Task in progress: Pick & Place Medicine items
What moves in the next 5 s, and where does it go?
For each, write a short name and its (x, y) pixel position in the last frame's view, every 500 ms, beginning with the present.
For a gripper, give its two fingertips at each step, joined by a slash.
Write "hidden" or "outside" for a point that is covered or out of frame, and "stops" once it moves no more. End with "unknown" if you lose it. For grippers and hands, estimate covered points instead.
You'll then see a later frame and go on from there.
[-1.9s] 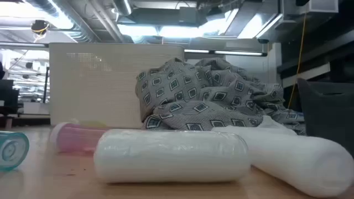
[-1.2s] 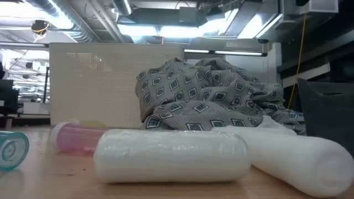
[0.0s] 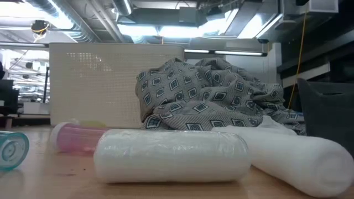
beige perforated basket: (117, 86) (117, 86) (117, 86) (117, 86) (117, 86) (117, 86) (112, 84) (109, 83) (108, 83) stops
left gripper: outside outside outside outside outside (133, 50)/(129, 41) (135, 43)/(129, 38) (112, 22)/(106, 20) (96, 26)/(93, 23) (95, 50)/(94, 46) (95, 70)/(96, 65)

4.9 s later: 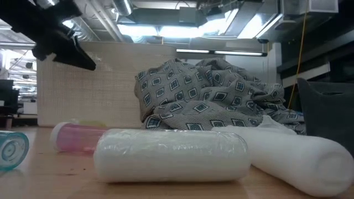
left gripper: (94, 70)/(95, 65) (100, 69)/(101, 66) (97, 53)/(97, 49) (85, 23)/(81, 20) (77, 27)/(67, 18) (64, 42)/(47, 24) (55, 36)/(43, 24) (45, 29)/(40, 24) (40, 27)/(35, 23) (34, 25)/(29, 22) (33, 26)/(29, 22)
right gripper: outside outside outside outside (204, 16)/(215, 21) (217, 61)/(224, 59) (237, 90)/(246, 90) (256, 120)/(269, 122) (247, 133)/(264, 134) (229, 104)/(241, 100) (240, 125)/(256, 125)

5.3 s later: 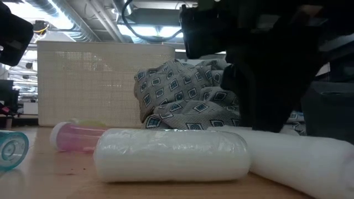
small white gauze roll: (253, 135) (252, 133) (235, 15) (310, 40) hidden hidden hidden hidden hidden hidden hidden
long white bandage roll: (300, 163) (300, 163) (300, 163) (300, 163) (300, 163) (300, 163) (300, 163) (300, 163) (300, 163) (282, 131) (251, 77)
plastic-wrapped white bandage roll: (172, 156) (172, 156) (172, 156) (172, 156) (172, 156) (172, 156) (172, 156) (172, 156) (172, 156) (167, 161) (160, 169)
left gripper: (33, 26)/(29, 23) (33, 29)/(29, 25) (33, 29)/(29, 25) (30, 33)/(26, 26) stops
right gripper: (247, 138)/(265, 140) (251, 138)/(258, 140) (233, 12)/(236, 17) (320, 35)/(326, 41) outside outside outside outside (254, 130)/(262, 129) (245, 103)/(249, 104) (229, 58)/(228, 61)

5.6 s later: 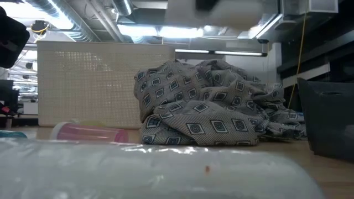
long white bandage roll: (215, 12) hidden (352, 61) hidden hidden hidden hidden hidden hidden hidden hidden
plastic-wrapped white bandage roll: (150, 178) (150, 178) (150, 178) (150, 178) (150, 178) (150, 178) (150, 178) (150, 178) (150, 178) (150, 178) (159, 165)
right gripper: (210, 4)/(203, 11) outside outside outside outside outside outside outside (119, 50)/(154, 52) (85, 141)/(154, 123) (62, 182)/(168, 158)

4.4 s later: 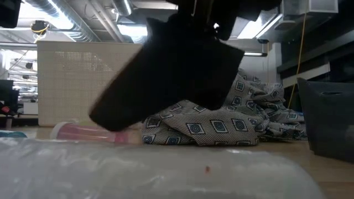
plastic-wrapped white bandage roll: (150, 178) (150, 178) (192, 117) (236, 51) hidden hidden hidden hidden hidden hidden hidden
right gripper: (98, 123)/(152, 107) (48, 192)/(160, 167) (127, 128)/(195, 109) (216, 55)/(233, 42) outside outside outside outside outside outside outside

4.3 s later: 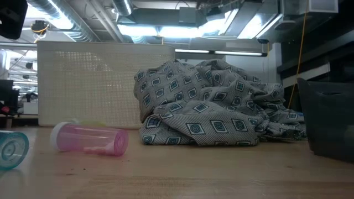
left gripper: outside outside outside outside outside outside outside (102, 73)/(100, 65) (96, 94)/(92, 88) (90, 115)/(85, 111) (93, 126)/(85, 121)

